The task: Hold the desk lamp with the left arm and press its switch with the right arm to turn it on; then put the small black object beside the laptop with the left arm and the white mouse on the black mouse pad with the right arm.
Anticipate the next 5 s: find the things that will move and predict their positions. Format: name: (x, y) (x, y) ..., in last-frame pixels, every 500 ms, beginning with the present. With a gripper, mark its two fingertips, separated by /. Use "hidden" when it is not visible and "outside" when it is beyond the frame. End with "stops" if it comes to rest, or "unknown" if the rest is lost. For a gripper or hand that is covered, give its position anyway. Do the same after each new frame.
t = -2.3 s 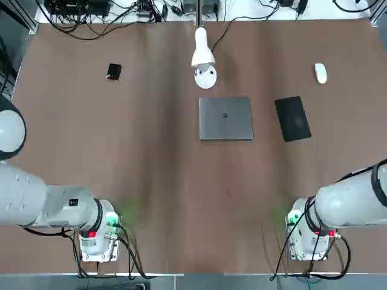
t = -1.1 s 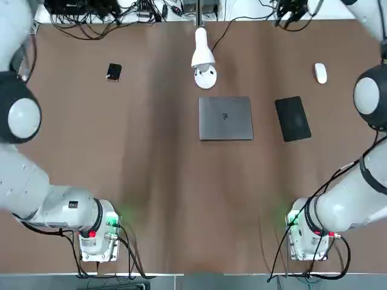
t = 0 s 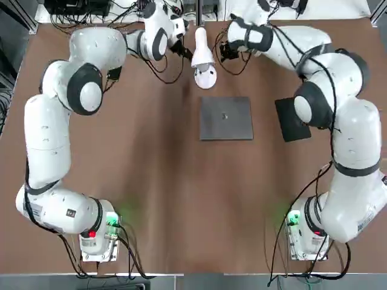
left gripper: (186, 60)/(195, 59) (196, 73)/(204, 66) (199, 73)/(207, 66) (201, 73)/(207, 67) (201, 71)/(206, 66) stops
right gripper: (220, 59)/(223, 62) (212, 68)/(215, 69) (209, 71)/(210, 72) (209, 71)/(210, 72) (211, 71)/(213, 72) (211, 70)/(213, 71) (211, 69)/(213, 70) (211, 68)/(212, 69) stops

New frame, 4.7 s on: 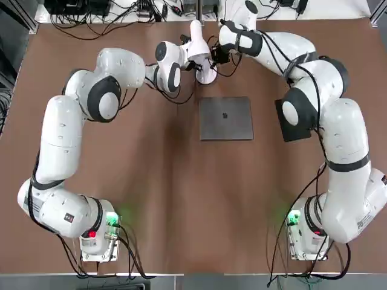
left gripper: (201, 69)/(206, 65) (201, 69)/(206, 65) (201, 69)/(206, 65) (201, 69)/(206, 65) (201, 69)/(206, 65) (199, 73)/(207, 65) (196, 75)/(204, 65) (180, 69)/(188, 62) (149, 61)/(164, 60) (128, 58)/(143, 58) (112, 59)/(127, 58)
right gripper: (210, 66)/(212, 67) (209, 66)/(210, 68) (209, 69)/(211, 70) (209, 69)/(211, 70) (206, 71)/(208, 72) (226, 54)/(229, 57) (264, 43)/(279, 46) (314, 50)/(329, 50) (325, 64)/(339, 63) (319, 69)/(332, 67) (312, 70)/(324, 68)

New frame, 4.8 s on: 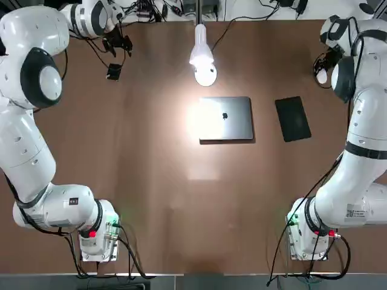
small black box: (114, 72) (114, 72) (114, 72) (114, 72) (114, 72) (114, 72) (118, 69) (139, 78) (163, 92) (178, 108) (182, 116)
white computer mouse: (320, 73) (312, 68) (299, 62) (292, 65) (295, 83) (298, 98) (300, 105) (299, 110) (297, 113) stops
left gripper: (115, 57)/(131, 56) (107, 62)/(122, 62) (105, 66)/(120, 65) (104, 69)/(120, 69) (106, 71)/(121, 72) (107, 71)/(120, 73) (111, 69)/(124, 71) (133, 77)/(146, 78) (156, 91)/(170, 92) (171, 108)/(185, 109) (175, 116)/(190, 117)
right gripper: (315, 72)/(327, 70) (307, 68)/(318, 65) (294, 62)/(305, 59) (287, 65)/(298, 61) (290, 83)/(301, 79) (293, 98)/(304, 94) (294, 105)/(306, 101) (293, 109)/(305, 106) (292, 101)/(305, 98) (307, 58)/(324, 55) (328, 17)/(351, 14)

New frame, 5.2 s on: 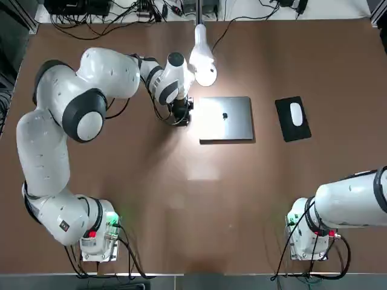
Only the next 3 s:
left gripper: (174, 116)/(190, 117) (170, 102)/(187, 102) (148, 79)/(167, 77) (122, 52)/(142, 51) (96, 26)/(118, 25) (90, 23)/(112, 22) (86, 21)/(108, 21)

